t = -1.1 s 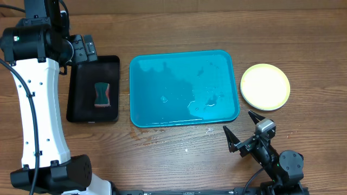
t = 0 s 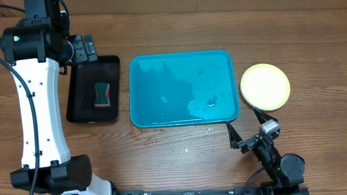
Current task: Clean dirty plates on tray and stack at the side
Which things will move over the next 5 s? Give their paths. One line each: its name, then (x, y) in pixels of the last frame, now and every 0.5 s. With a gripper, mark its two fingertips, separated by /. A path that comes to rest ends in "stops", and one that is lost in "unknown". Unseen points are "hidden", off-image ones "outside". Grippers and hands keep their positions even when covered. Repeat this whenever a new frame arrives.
robot's left gripper: (58, 61)/(91, 53) (58, 61)/(91, 53) (58, 55)/(91, 46) (69, 58)/(101, 51) (79, 93)/(109, 88) (89, 108)/(120, 108) (93, 114)/(123, 115) stops

